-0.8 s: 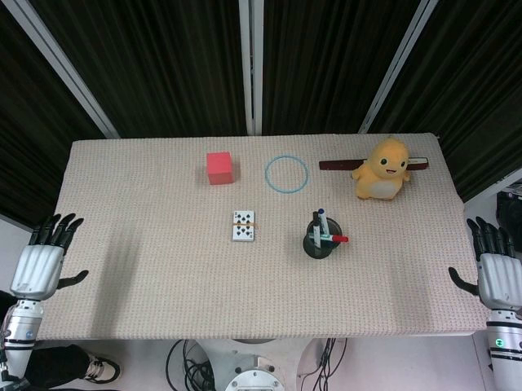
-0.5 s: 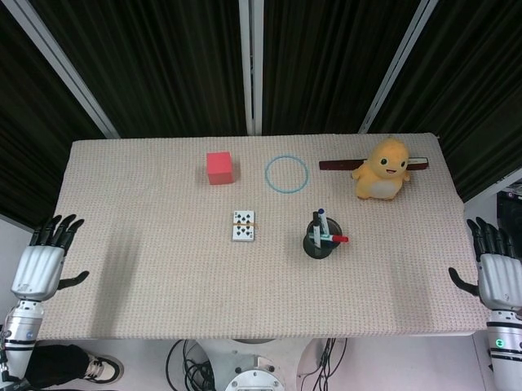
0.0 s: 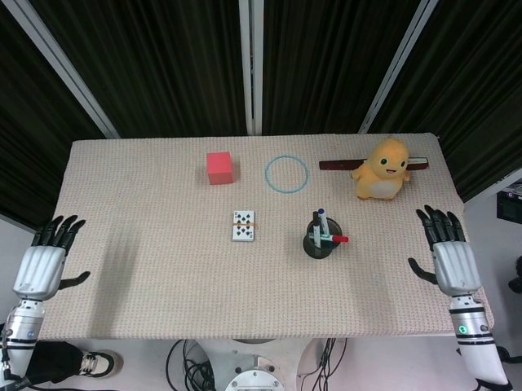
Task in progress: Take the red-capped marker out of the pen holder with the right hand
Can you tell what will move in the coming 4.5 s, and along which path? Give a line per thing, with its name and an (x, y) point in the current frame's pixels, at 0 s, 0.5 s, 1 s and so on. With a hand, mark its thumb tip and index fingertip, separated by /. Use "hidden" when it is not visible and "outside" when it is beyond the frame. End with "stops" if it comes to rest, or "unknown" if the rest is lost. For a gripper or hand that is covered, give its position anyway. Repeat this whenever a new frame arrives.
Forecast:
red-capped marker: (329, 238) (329, 238) (329, 238) (329, 238) (329, 238) (330, 237) (340, 229) (372, 217) (363, 231) (356, 252)
left robot hand: (89, 273)/(85, 221) (86, 275)/(82, 222) stops
right robot hand: (409, 260)/(418, 210) (359, 254)/(355, 213) (343, 249)/(338, 221) (344, 246)/(340, 226) (344, 244)/(341, 227) (344, 242)/(342, 229) (353, 237)/(351, 228) (386, 226)/(386, 217) (372, 240)/(369, 223) (362, 268)/(355, 217)

